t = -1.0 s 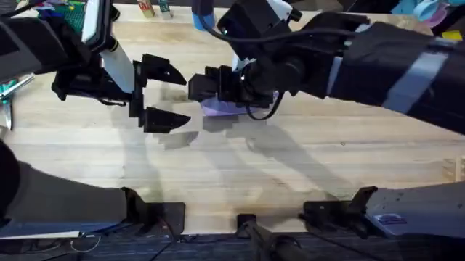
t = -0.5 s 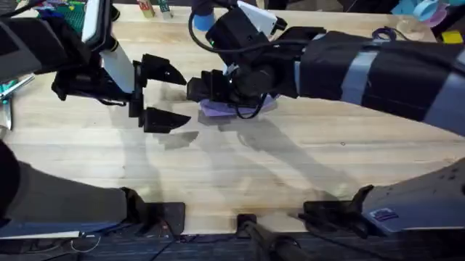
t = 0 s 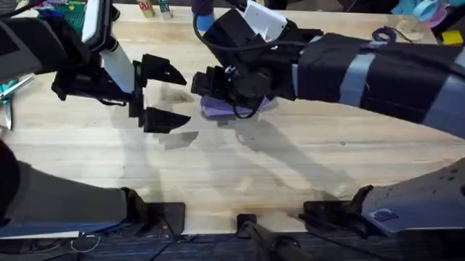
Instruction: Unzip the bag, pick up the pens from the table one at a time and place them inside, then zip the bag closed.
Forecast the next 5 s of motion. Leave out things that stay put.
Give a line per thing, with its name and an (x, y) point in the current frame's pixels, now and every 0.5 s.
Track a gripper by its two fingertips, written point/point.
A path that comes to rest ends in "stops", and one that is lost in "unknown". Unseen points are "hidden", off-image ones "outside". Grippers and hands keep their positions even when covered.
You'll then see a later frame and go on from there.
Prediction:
purple zippered pencil pouch: (239, 99) (239, 99) (239, 99) (243, 90) (244, 88) stops
robot's left gripper: (186, 83)/(190, 115) (186, 83)/(190, 115) (186, 83)/(190, 115) (186, 83)/(190, 115) (186, 83)/(190, 115) (186, 83)/(190, 114) (186, 80)/(190, 112) (185, 59)/(192, 92) (213, 63)/(218, 92) (219, 75)/(220, 82) (220, 76)/(220, 76)
robot's right gripper: (207, 93)/(233, 99) (217, 90)/(230, 94) (224, 92)/(224, 92) (230, 79)/(230, 79) (229, 75)/(229, 75) (228, 74)/(228, 74) (225, 75)/(225, 75) stops

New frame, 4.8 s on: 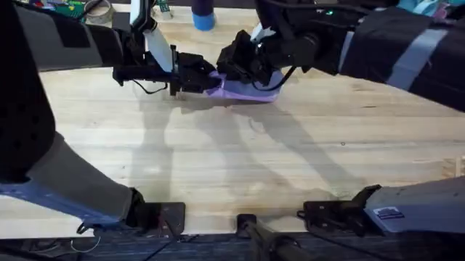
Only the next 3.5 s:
robot's left gripper: (220, 76)/(220, 76) (220, 77)/(220, 77) (221, 81)/(221, 81) (221, 85)/(221, 85) stops
robot's right gripper: (224, 72)/(224, 72) (226, 71)/(226, 71) (229, 71)/(229, 71) (253, 68)/(253, 68) (279, 62)/(279, 62) (290, 66)/(290, 66) (288, 81)/(288, 81) (288, 74)/(296, 79)

